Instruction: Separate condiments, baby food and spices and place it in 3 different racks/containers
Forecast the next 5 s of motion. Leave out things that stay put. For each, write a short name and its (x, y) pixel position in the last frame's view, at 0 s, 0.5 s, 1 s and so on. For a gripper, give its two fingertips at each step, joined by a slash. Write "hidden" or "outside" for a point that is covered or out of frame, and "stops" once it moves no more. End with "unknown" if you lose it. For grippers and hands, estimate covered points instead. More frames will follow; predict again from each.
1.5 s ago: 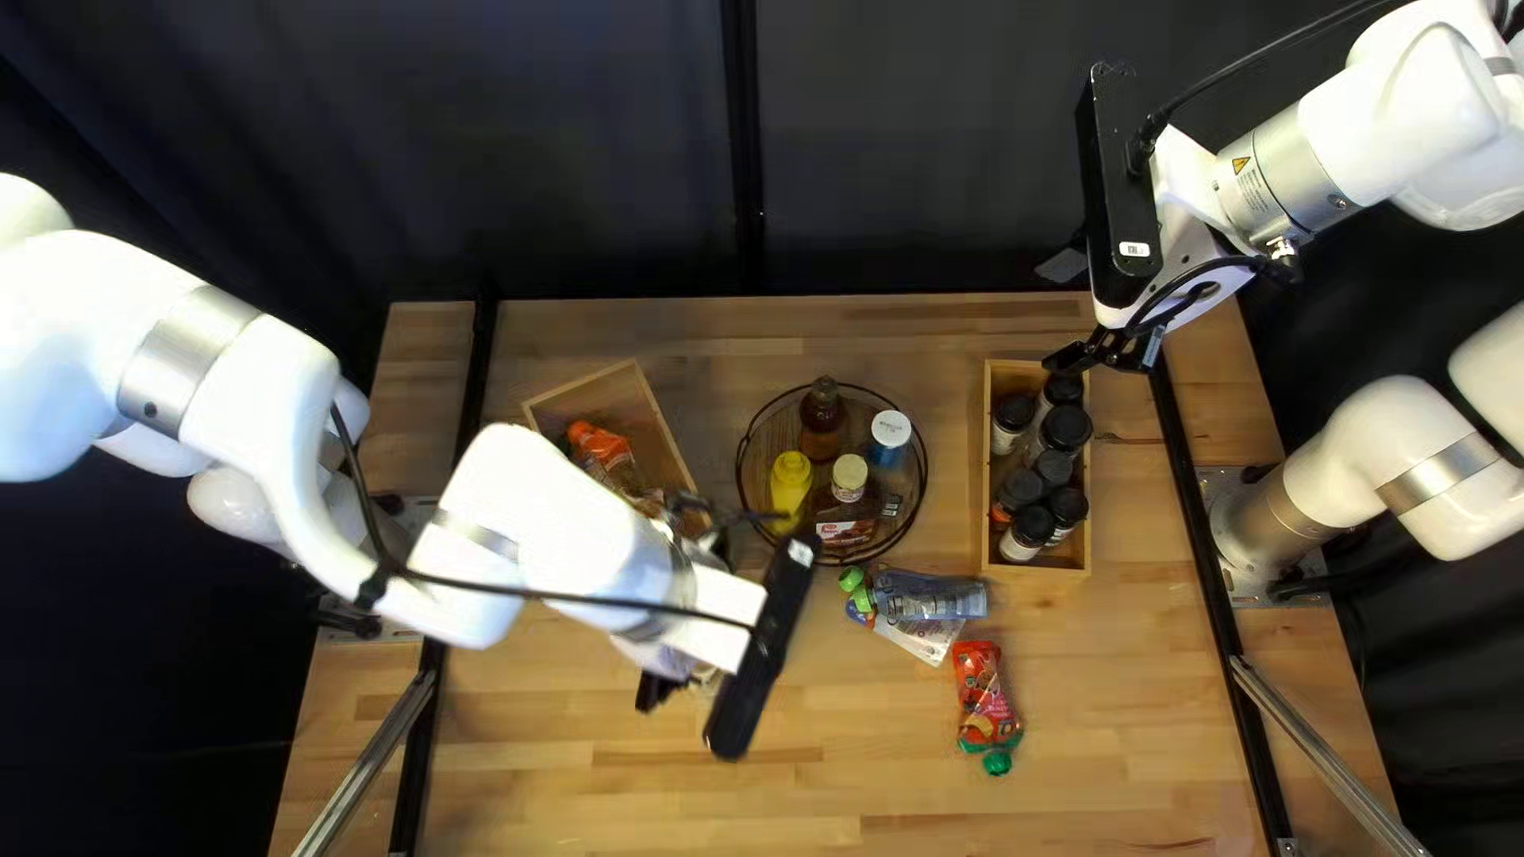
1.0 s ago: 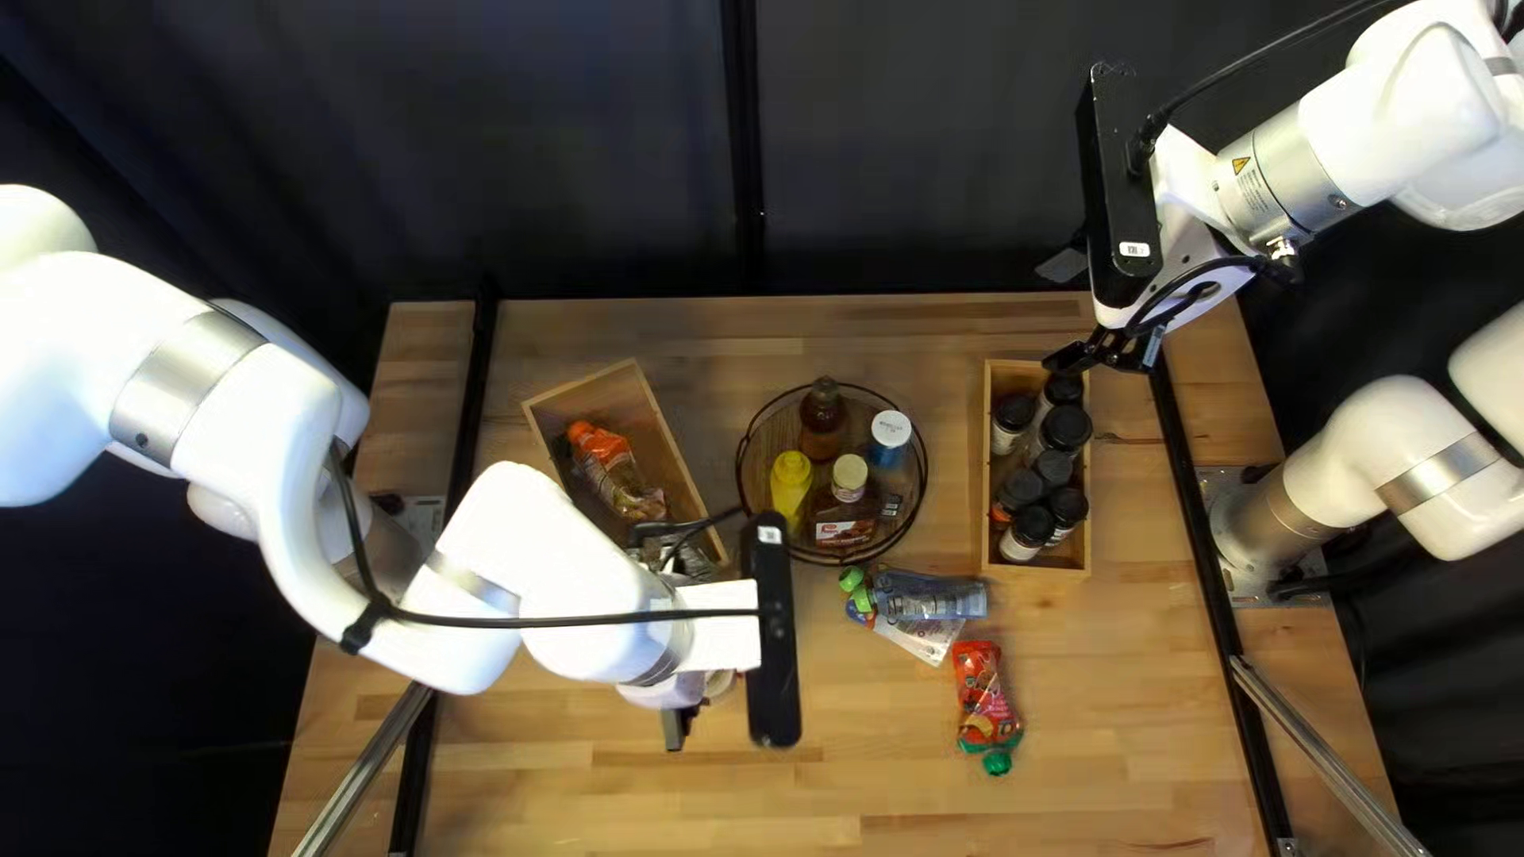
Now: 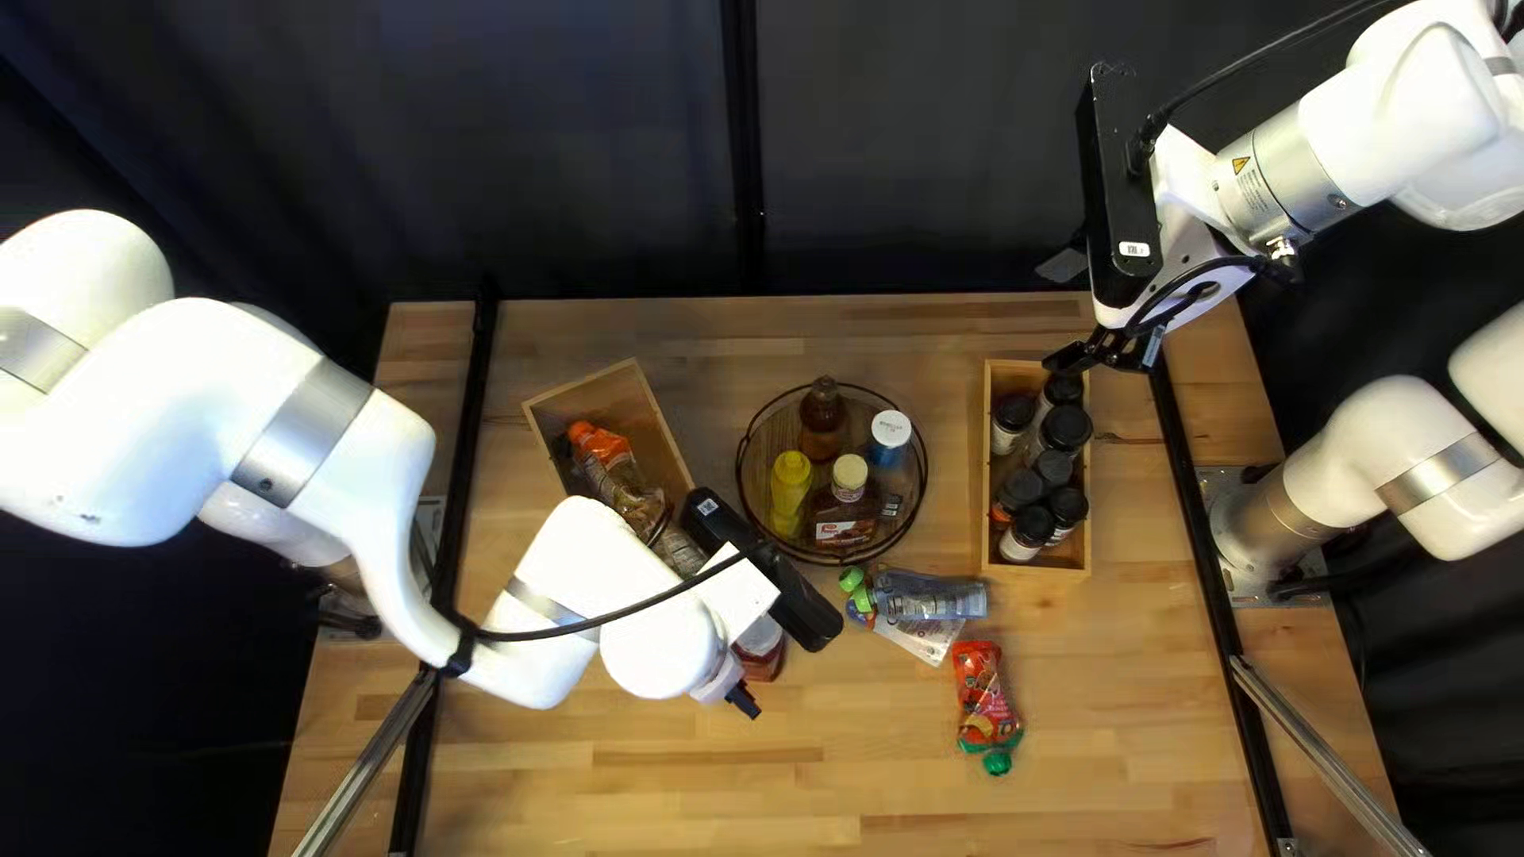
cream condiment bottle: hidden hidden hidden (717, 681) hidden hidden hidden hidden hidden (728, 428) (762, 419)
robot's left gripper: (668, 614)/(730, 676) (701, 649)/(701, 649) (687, 635)/(687, 635) (656, 618)/(716, 692) (685, 642)/(722, 726) (712, 682)/(712, 682) (710, 684)/(710, 684) (677, 610)/(677, 610) (671, 442)/(671, 442) (727, 395)/(727, 395) (759, 399)/(759, 399)

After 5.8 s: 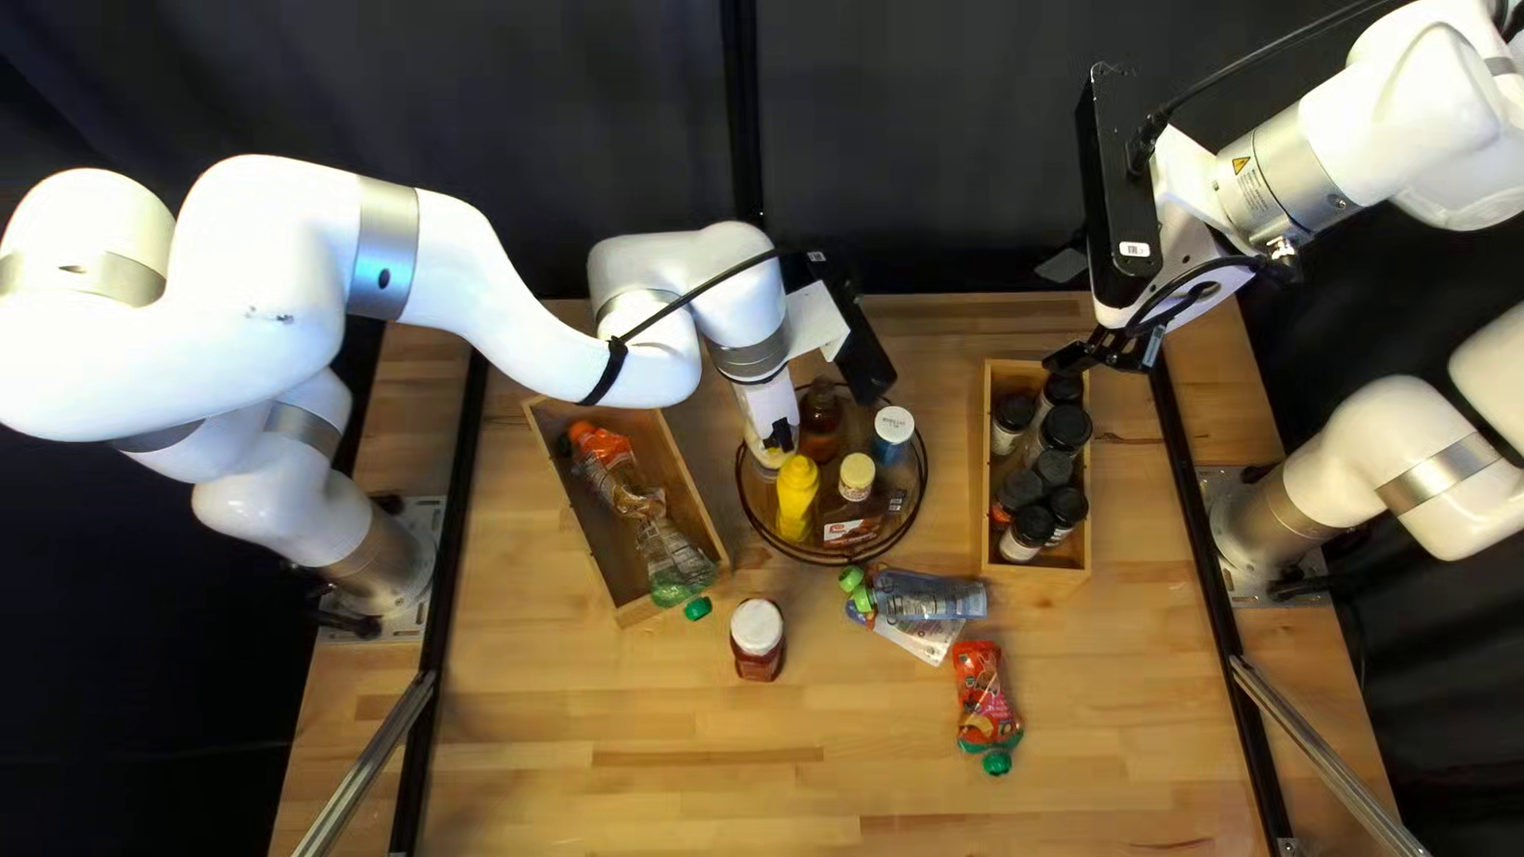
red sauce bottle with white cap: (757, 640) (757, 640) (757, 640) (757, 640) (757, 640) (757, 640) (757, 640) (757, 641) (750, 628) (721, 542) (718, 439)
robot's left gripper: (765, 411)/(772, 424) (758, 415)/(773, 445) (749, 401)/(781, 466) (736, 417)/(767, 492) (747, 539)/(751, 630) (762, 588)/(741, 676) (760, 578)/(741, 664) (759, 587)/(744, 661) (749, 619)/(749, 619) (699, 497)/(699, 497) (704, 392)/(704, 392)

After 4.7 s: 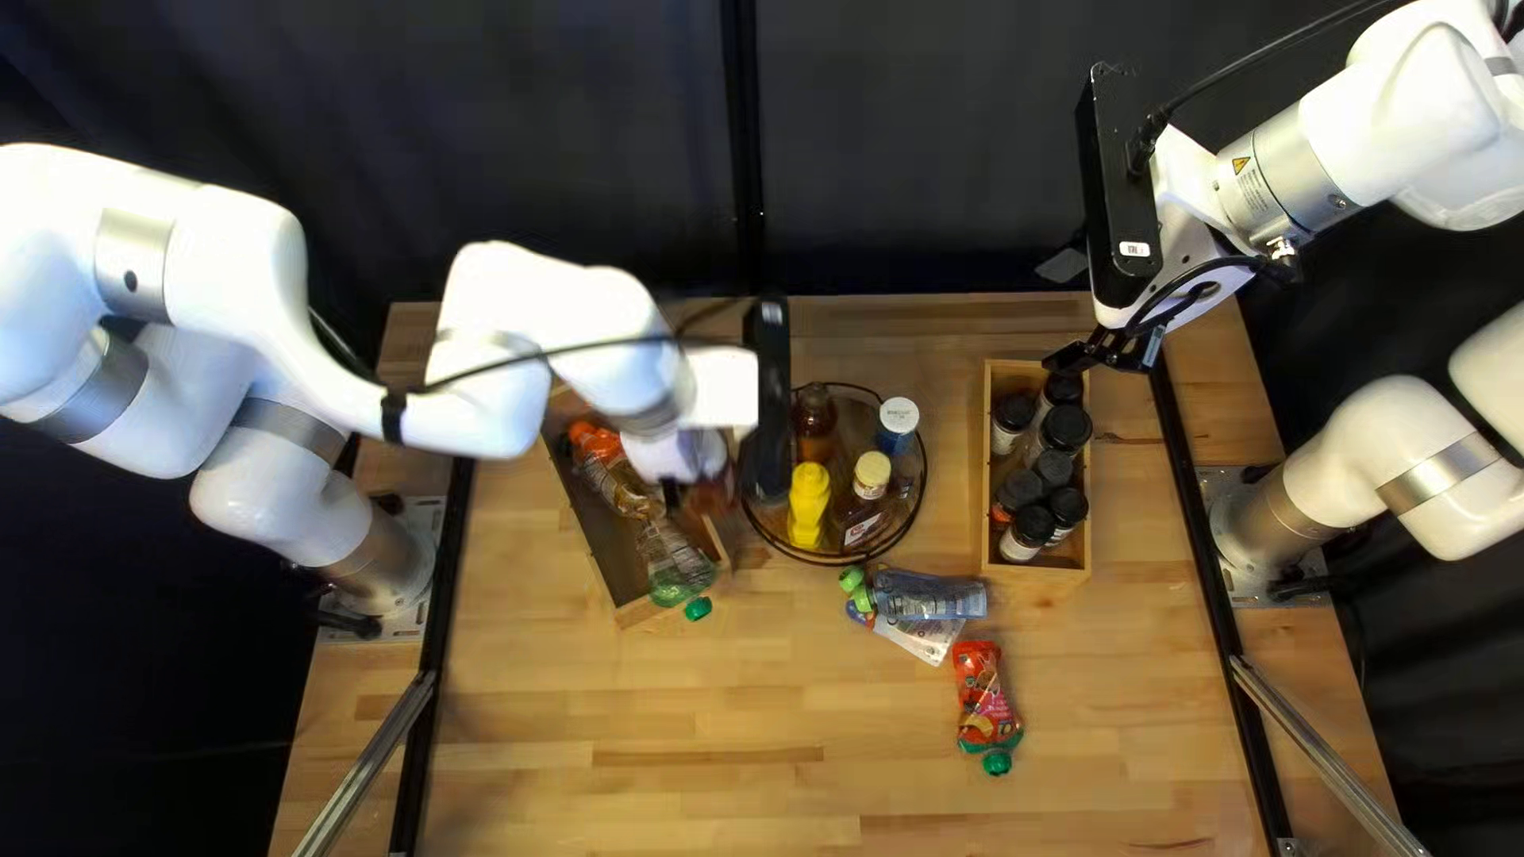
cream condiment bottle: (771, 459) (771, 462) (771, 462) (785, 474) (795, 483) stops
red sauce bottle with white cap: (702, 474) (730, 412) (741, 414) (751, 431) (760, 443) (766, 451) stops
yellow mustard bottle: (807, 502) (807, 502) (807, 502) (825, 507) (839, 509) stops
brown sauce bottle with cream cap: (864, 502) (864, 502) (864, 502) (879, 492) (891, 483) (897, 477) stops
blue bottle with white cap: (895, 431) (895, 431) (895, 431) (897, 419) (897, 409) stops
robot's left gripper: (691, 439)/(691, 439) (714, 383)/(714, 383) (726, 386)/(726, 386) (747, 398)/(747, 398) (749, 417)/(749, 417) (757, 421)/(757, 421) (757, 430)/(757, 433) (754, 392)/(756, 467) (721, 415)/(715, 501) (602, 392)/(593, 487) (575, 361)/(572, 448)

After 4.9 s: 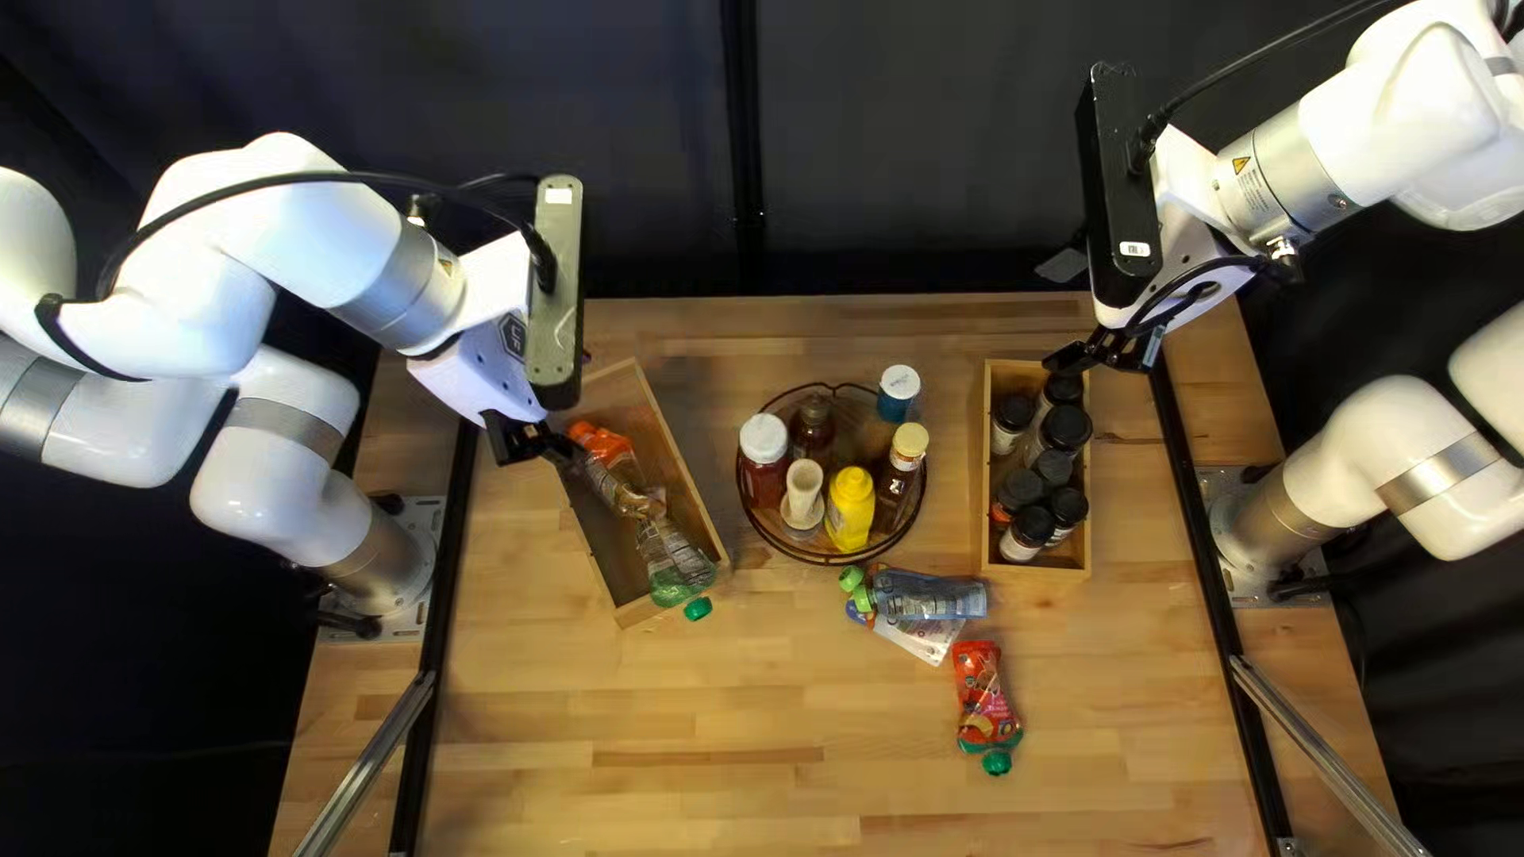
robot's right gripper: (1057, 358)/(1050, 268) (1057, 358)/(1050, 268) (1057, 358)/(1050, 268) (1020, 390)/(1013, 300) (929, 518)/(926, 425) (937, 670)/(931, 573) (949, 728)/(950, 633) (951, 722)/(992, 648) (970, 687)/(1006, 639) (983, 666)/(983, 666) (930, 671)/(930, 671)

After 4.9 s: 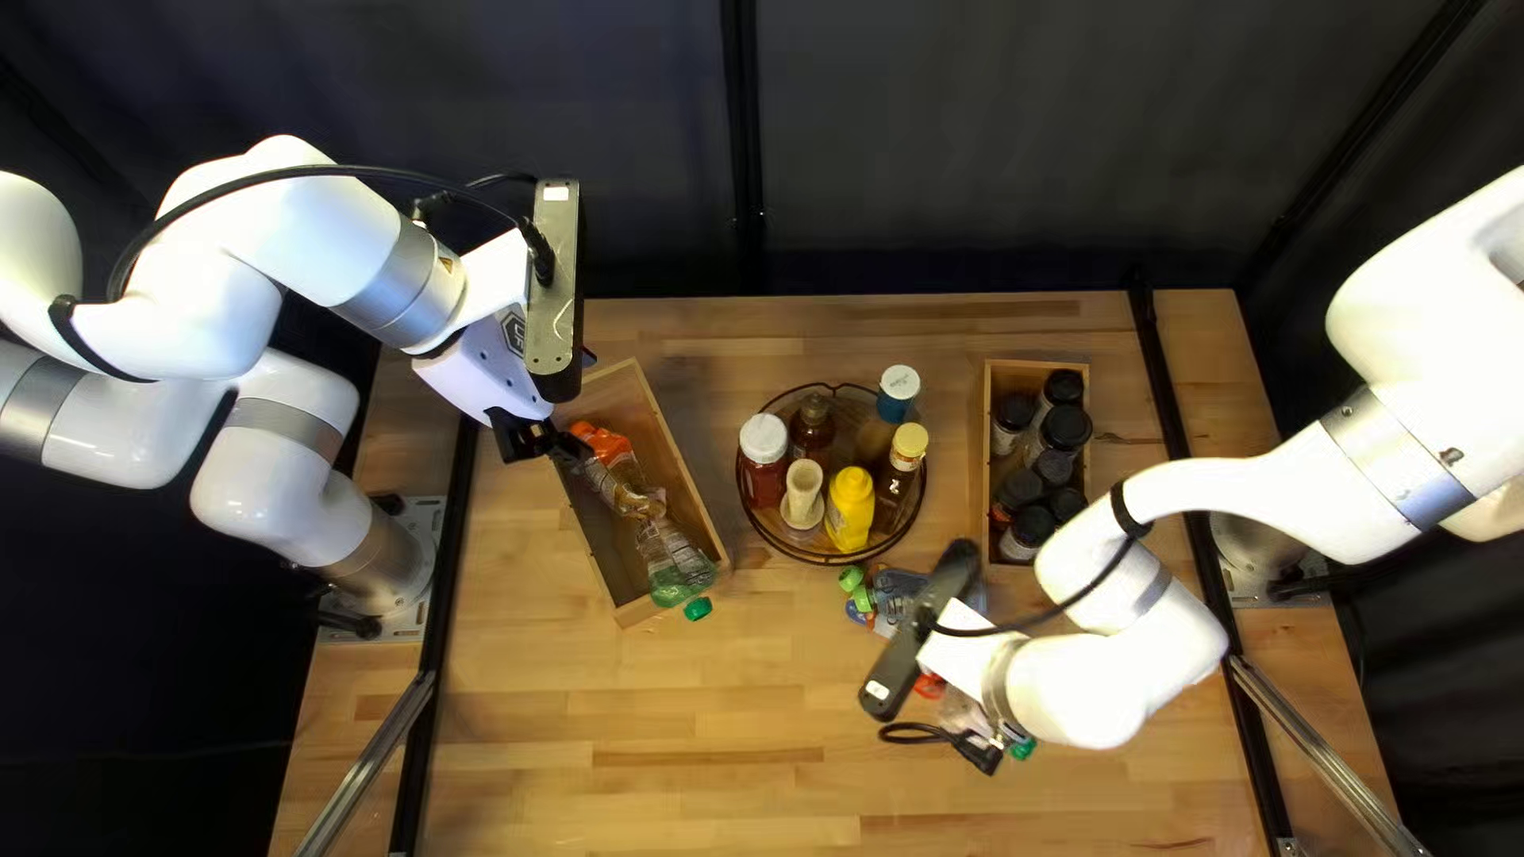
red baby food pouch: (974, 707) (887, 684) (799, 661) (753, 665) (755, 690) stops
blue baby food pouch: (919, 595) (919, 595) (919, 595) (919, 595) (919, 595) hidden hidden (916, 605) (909, 626) (875, 664) (822, 692)
white baby food pouch: (907, 624) (907, 624) (907, 624) (907, 624) (907, 624) (907, 624) hidden (904, 633) (898, 655) stops
robot's right gripper: (945, 676)/(945, 676) (832, 612)/(832, 612) (755, 586)/(756, 586) (730, 654)/(730, 652) (743, 713)/(760, 633) (858, 706)/(863, 620) (921, 667)/(908, 586) (929, 633)/(925, 565) (925, 602)/(925, 602) (885, 657)/(885, 657) (810, 701)/(796, 618)

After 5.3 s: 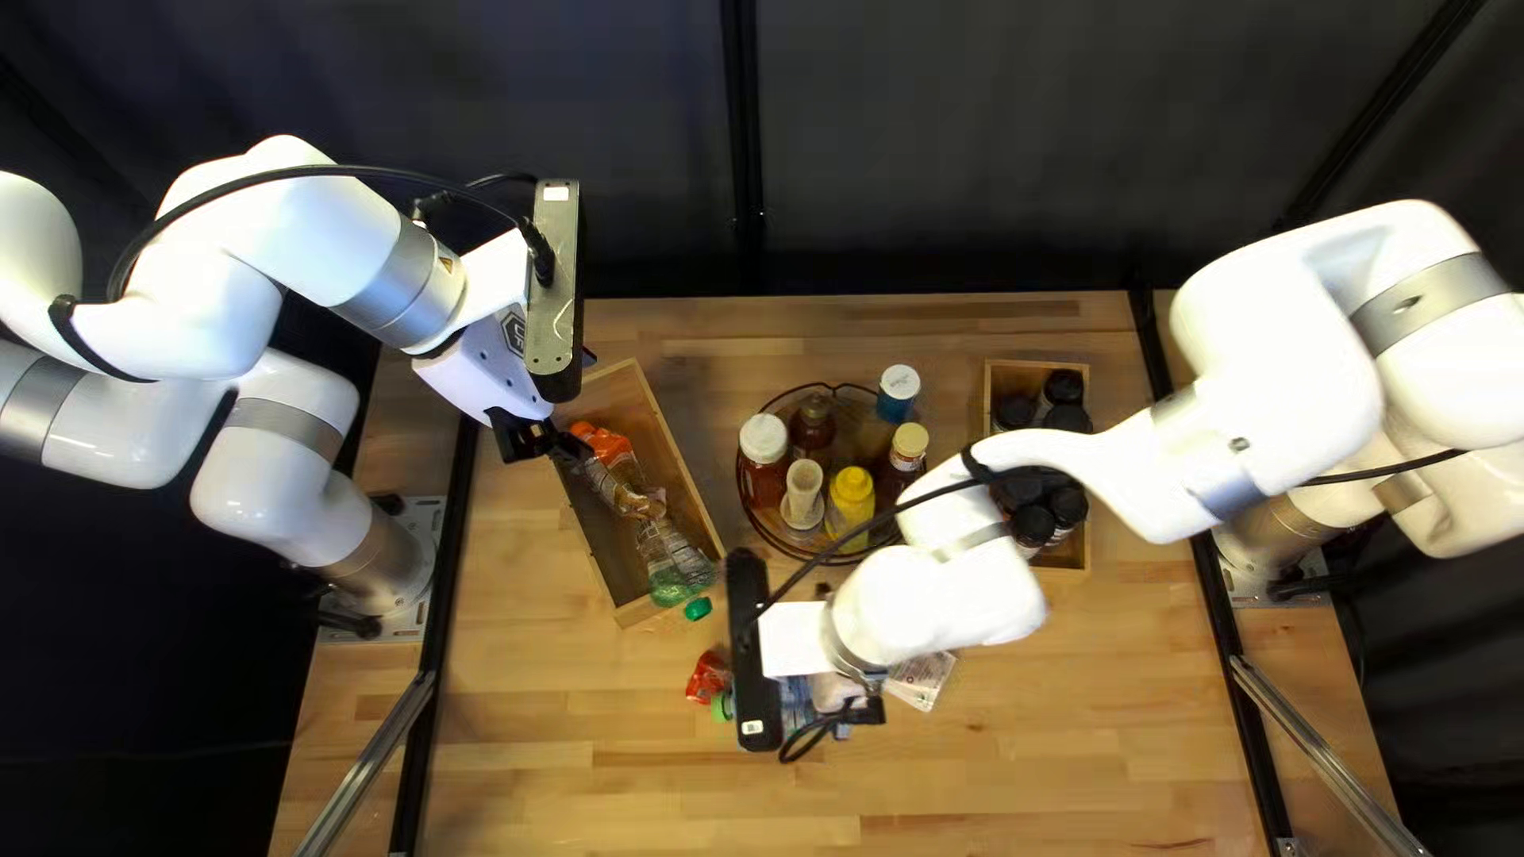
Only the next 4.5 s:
blue baby food pouch: (791, 702) (786, 707) (786, 707) (786, 707) (770, 727) stops
white baby food pouch: (895, 662) (895, 662) (895, 662) (893, 662) (845, 657) (779, 634) stops
robot's right gripper: (824, 709)/(814, 623) (879, 706)/(883, 621) (918, 702)/(936, 625) (926, 668)/(926, 668) (878, 669)/(878, 669) (812, 683)/(819, 607) (878, 664)/(876, 582) (989, 555)/(979, 467) (1064, 419)/(1059, 326) (1067, 414)/(1061, 321)

